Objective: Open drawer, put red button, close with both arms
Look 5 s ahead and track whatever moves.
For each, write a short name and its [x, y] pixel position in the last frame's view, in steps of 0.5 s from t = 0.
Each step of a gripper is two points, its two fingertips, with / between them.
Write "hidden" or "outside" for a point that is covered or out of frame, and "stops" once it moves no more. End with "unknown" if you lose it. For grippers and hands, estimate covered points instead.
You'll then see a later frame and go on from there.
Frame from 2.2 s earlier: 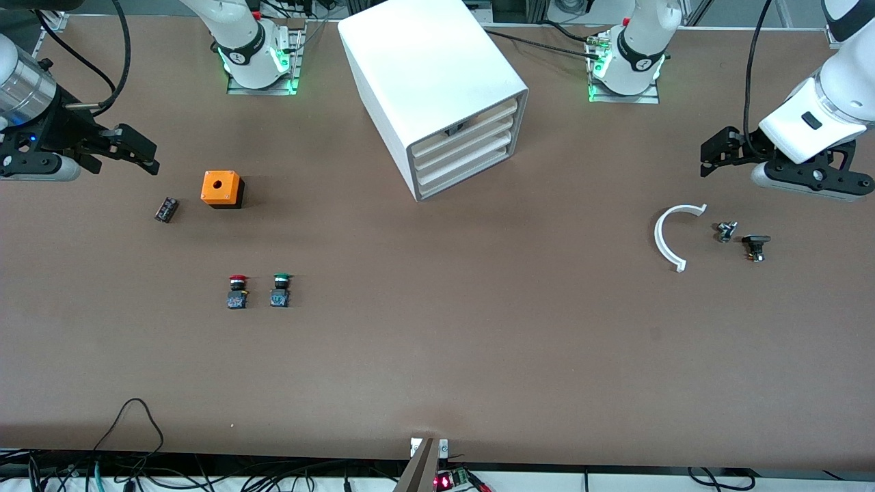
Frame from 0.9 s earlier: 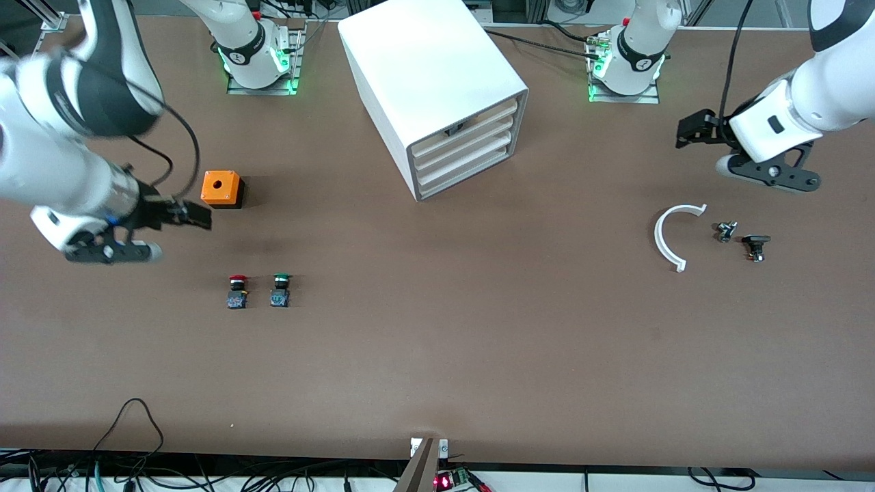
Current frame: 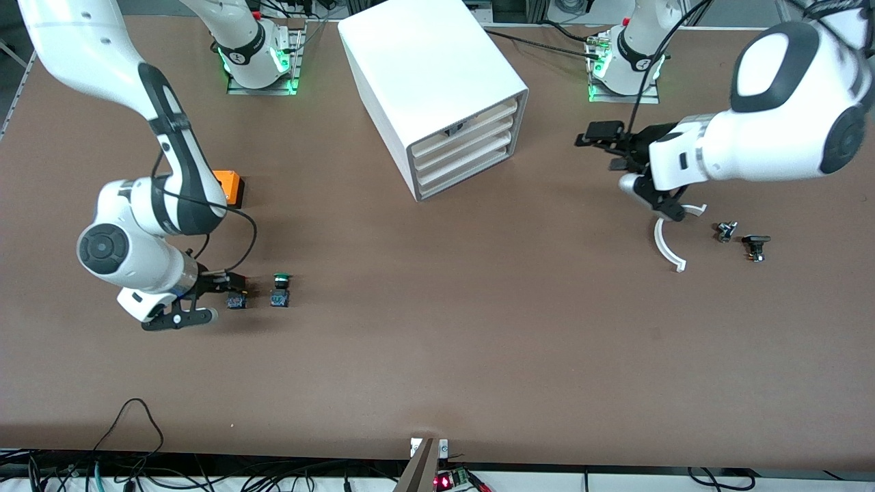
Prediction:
red push button: [238, 292] [238, 292] [238, 292] [238, 292] [238, 298] [250, 291] [275, 278] [308, 251] [373, 225] [442, 199] [488, 189]
white drawer: [447, 108] [447, 108] [447, 108] [447, 108] [447, 108] [447, 108] [454, 121] [480, 159] [485, 168] stops
robot's left gripper: [578, 141]/[609, 163] [546, 161]/[565, 188] [511, 152]/[524, 175] [496, 146]/[505, 167] [486, 139]/[492, 158] [477, 134]/[480, 143] [483, 145]/[484, 148] [518, 182]/[519, 186] [542, 200]/[546, 214] [573, 184]/[586, 207] [620, 170]/[651, 184]
robot's right gripper: [197, 295]/[237, 290] [208, 310]/[245, 305] [220, 303]/[250, 300] [229, 303]/[244, 301] [229, 310]/[244, 309] [241, 302]/[257, 302] [265, 292]/[282, 295] [295, 265]/[313, 270] [361, 227]/[378, 237] [428, 200]/[442, 212] [473, 193]/[484, 206]

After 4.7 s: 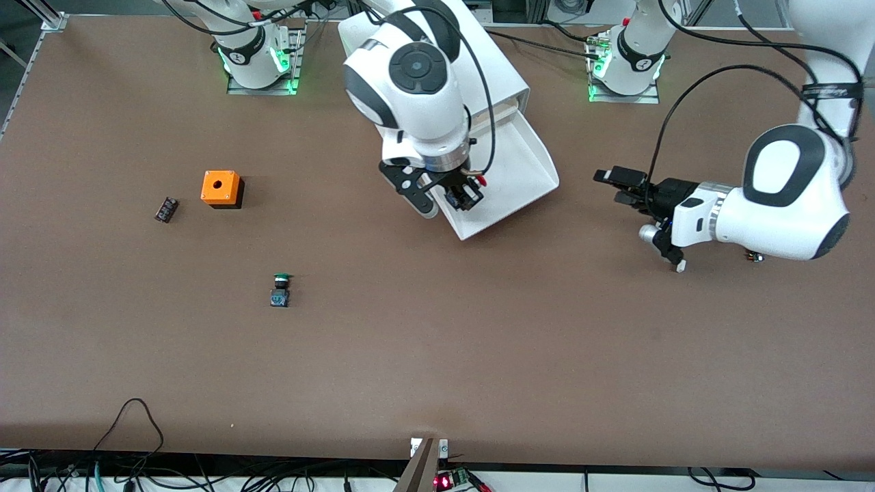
red push button: [469, 189] [499, 190] [509, 194] [507, 195] [507, 195] [507, 195] [507, 195] hidden hidden hidden hidden
white drawer: [487, 172] [487, 172] [487, 172] [487, 172] [487, 172] [487, 172] [487, 172] [477, 159] [462, 135] [450, 113] [447, 108]
robot's left gripper: [593, 176]/[611, 196] [629, 173]/[667, 183] [650, 189]/[699, 196] [655, 206]/[705, 206] [624, 237]/[668, 225] [565, 262]/[602, 246] [525, 255]/[558, 238] [488, 224]/[522, 209] [459, 189]/[494, 177] [446, 169]/[480, 155] [446, 166]/[480, 153]
robot's right gripper: [449, 195]/[462, 207] [485, 193]/[495, 205] [493, 192]/[505, 208] [476, 202]/[498, 232] [414, 224]/[447, 252] [298, 250]/[340, 269] [204, 252]/[249, 262] [152, 221]/[201, 224] [123, 187]/[175, 189] [114, 174]/[167, 176] [112, 173]/[165, 176]

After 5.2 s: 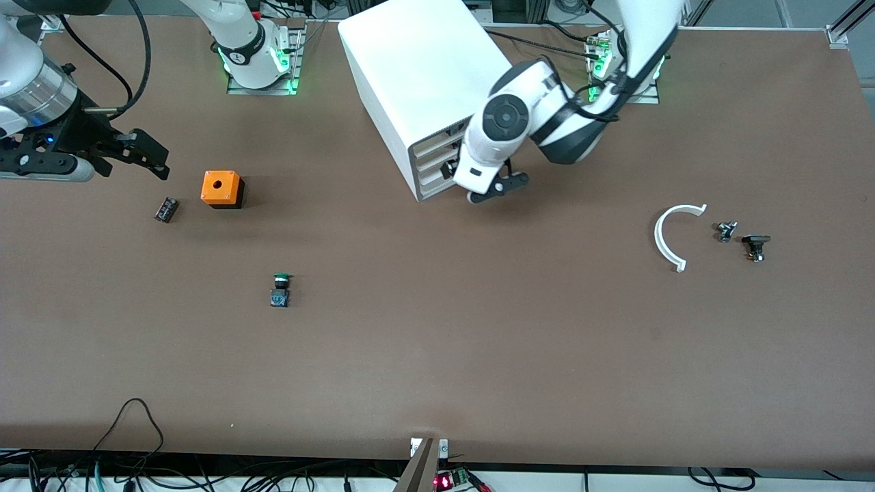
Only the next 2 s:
robot's left gripper: [452, 172]/[487, 158] [524, 201]/[567, 197] [606, 220]/[655, 228] [695, 204]/[748, 216] [708, 176]/[765, 191]

